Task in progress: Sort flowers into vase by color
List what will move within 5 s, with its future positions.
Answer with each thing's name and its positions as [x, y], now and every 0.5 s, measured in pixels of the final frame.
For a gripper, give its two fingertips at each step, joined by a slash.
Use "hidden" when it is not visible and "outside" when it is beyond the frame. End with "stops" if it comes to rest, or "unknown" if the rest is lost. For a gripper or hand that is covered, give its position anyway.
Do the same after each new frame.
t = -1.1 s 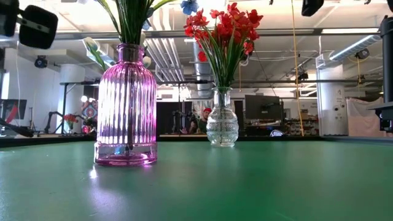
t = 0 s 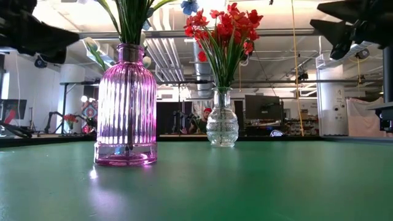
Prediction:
robot's left gripper: [75, 33]/[75, 33] [91, 41]/[91, 41] [93, 52]/[93, 52] [99, 60]/[99, 60] [100, 68]/[100, 68] [101, 74]/[101, 74] [101, 78]/[101, 78] [101, 80]/[101, 80] [101, 82]/[101, 82] stops
robot's right gripper: [313, 14]/[307, 27] [312, 15]/[307, 27] [308, 33]/[304, 43] [307, 43]/[303, 50] stops

